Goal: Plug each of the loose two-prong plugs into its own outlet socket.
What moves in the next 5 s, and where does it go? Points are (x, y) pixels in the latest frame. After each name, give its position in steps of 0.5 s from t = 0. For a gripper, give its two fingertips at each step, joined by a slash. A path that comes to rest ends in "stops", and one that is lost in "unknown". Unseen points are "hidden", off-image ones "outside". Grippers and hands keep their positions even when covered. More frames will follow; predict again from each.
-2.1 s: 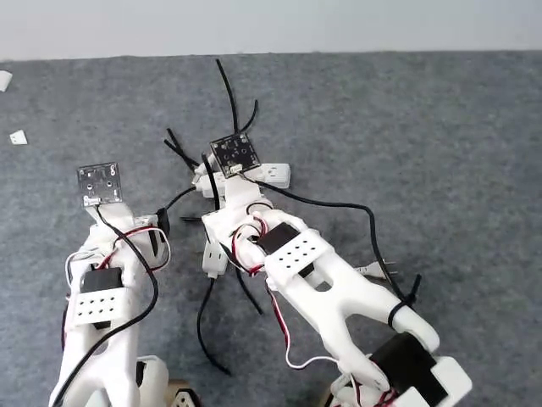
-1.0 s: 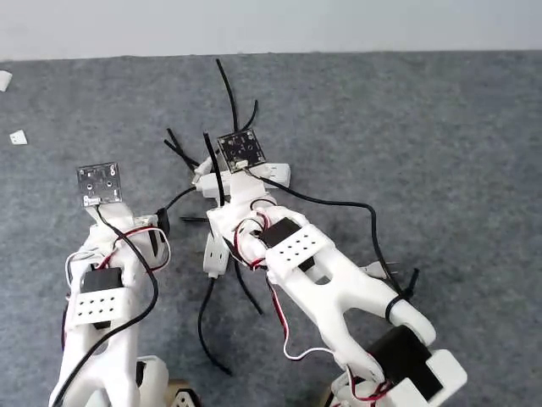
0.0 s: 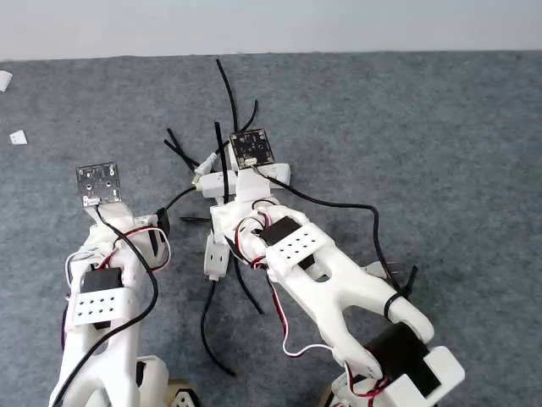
white outlet socket with black cord: (216, 262) (216, 270) (217, 279) (218, 282) (218, 282) (218, 282) (218, 282) (218, 282) (218, 282) (222, 280) (276, 261)
white two-prong plug with black cord: (224, 221) (221, 233) (221, 250) (222, 262) (222, 262) (219, 259) (218, 258) (214, 258) (213, 258) (218, 255) hidden
left gripper: (127, 222)/(163, 212) (127, 222)/(163, 212) (131, 231)/(159, 221) (133, 237)/(155, 227) (133, 237)/(155, 227) (133, 237)/(155, 227) (133, 237)/(155, 227) (132, 237)/(154, 227) (120, 232)/(144, 220) (113, 237)/(134, 227) (113, 237)/(134, 227)
right gripper: (214, 242)/(230, 239) (213, 252)/(229, 247) (212, 254)/(233, 244) (212, 258)/(238, 242) (213, 258)/(238, 240) (211, 257)/(237, 238) (209, 258)/(236, 239) (209, 276)/(237, 260) (206, 282)/(233, 273) (208, 278)/(235, 270) (263, 259)/(289, 251)

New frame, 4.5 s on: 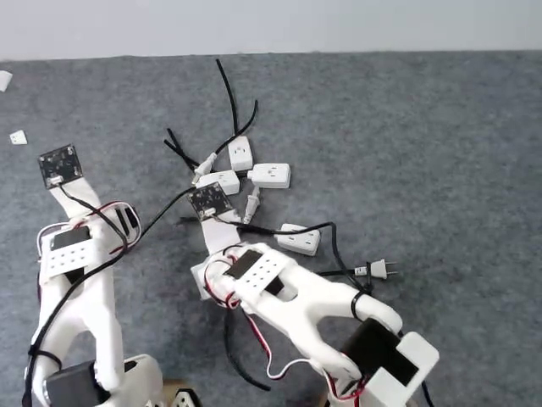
white outlet socket with black cord: (222, 280) (276, 261) (380, 264) (510, 297) hidden hidden hidden hidden hidden hidden hidden
left gripper: (113, 237)/(134, 227) (113, 237)/(134, 227) (116, 235)/(137, 224) (121, 231)/(144, 220) (132, 233)/(156, 225) (148, 226)/(177, 231) (164, 220)/(197, 237) (188, 218)/(217, 247) (225, 224)/(237, 262) (261, 226)/(262, 266) (283, 224)/(282, 259)
right gripper: (208, 278)/(235, 270) (263, 259)/(289, 251) (369, 257)/(393, 259) (504, 284)/(522, 301) outside outside outside outside outside (435, 292)/(457, 296) (435, 292)/(457, 296)

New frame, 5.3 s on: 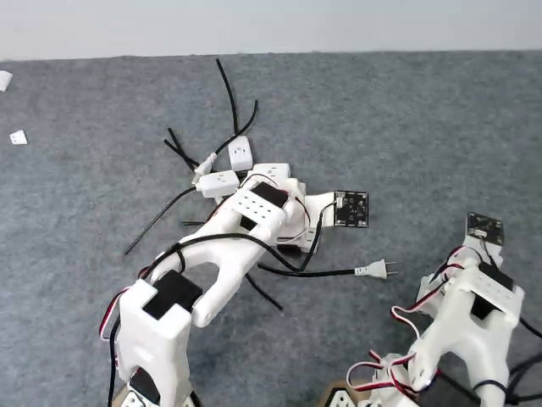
white outlet socket with black cord: (291, 237) (291, 236) (265, 218) (222, 213) (208, 233) (230, 260) (240, 272) stops
white two-prong plug with black cord: (246, 215) (246, 216) (249, 220) (238, 230) (236, 234) stops
left gripper: (290, 224)/(290, 256) (293, 226)/(290, 253) (269, 205)/(284, 226) (216, 198)/(242, 208) (196, 221)/(226, 223) (218, 251)/(248, 253) (220, 261)/(269, 266) (178, 265)/(250, 260) (125, 274)/(196, 250) (117, 274)/(182, 244) (114, 273)/(176, 238)
right gripper: (435, 292)/(457, 296) (437, 291)/(459, 297) (435, 289)/(458, 295) (433, 287)/(456, 293) (433, 287)/(456, 293) (433, 287)/(456, 293) (433, 287)/(456, 293) (429, 286)/(452, 291) (414, 271)/(435, 267) (390, 258)/(402, 240) (369, 270)/(372, 245)

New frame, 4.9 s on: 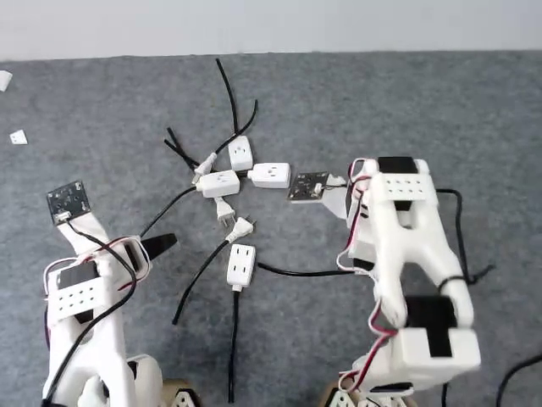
white two-prong plug with black cord: (366, 270) (366, 270) (366, 269) (368, 270) (374, 274) (376, 271) (401, 253) (430, 234) (447, 248) (444, 255) (444, 255)
right gripper: (369, 270)/(372, 244) (369, 272)/(371, 250) (369, 274)/(370, 255) (373, 277)/(373, 261) (381, 283)/(383, 267) (384, 281)/(386, 265) (406, 265)/(413, 252) (432, 248)/(444, 237) (447, 260)/(461, 251) (444, 267)/(458, 257) (444, 267)/(458, 257)

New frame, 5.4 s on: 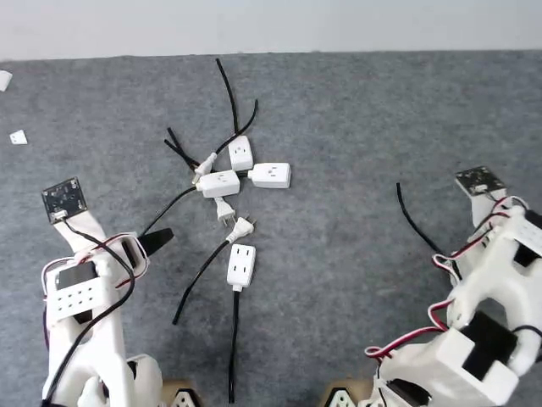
white two-prong plug with black cord: (448, 259) (450, 261) (444, 254) (444, 254) (442, 252) (441, 252) (439, 251) (442, 253) (446, 253) (445, 255) (418, 252)
right gripper: (449, 273)/(462, 263) (448, 276)/(462, 266) (443, 270)/(456, 259) (443, 270)/(456, 258) (440, 269)/(453, 256) (441, 268)/(454, 256) (442, 267)/(454, 254) (445, 268)/(456, 255) (450, 269)/(461, 256) (449, 269)/(460, 257) (421, 266)/(434, 254)

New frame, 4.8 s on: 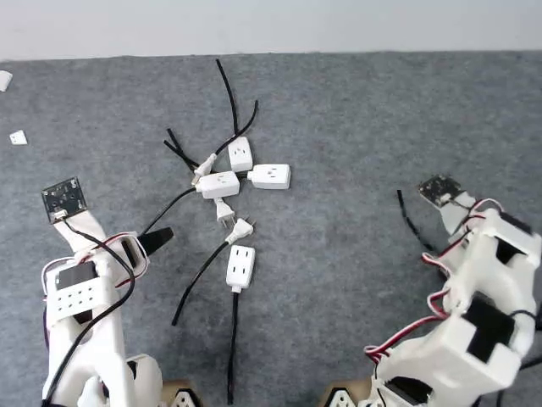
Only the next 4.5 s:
white two-prong plug with black cord: (441, 258) (384, 244) (318, 234) (271, 238) (266, 234) (253, 240) (247, 240) (245, 237) (248, 235) (251, 233)
left gripper: (113, 270)/(173, 231) (118, 267)/(181, 239) (125, 269)/(192, 258) (140, 259)/(189, 268) (146, 248)/(174, 253) (162, 254)/(183, 264) (167, 270)/(187, 285) (167, 280)/(187, 297) (157, 262)/(179, 271) (148, 244)/(172, 245)
right gripper: (445, 270)/(457, 258) (385, 259)/(399, 248) (319, 250)/(333, 240) (273, 254)/(287, 242) (267, 251)/(281, 240) (255, 256)/(269, 243) (248, 256)/(262, 245) (244, 256)/(258, 245) (245, 253)/(260, 244) (247, 250)/(262, 243)

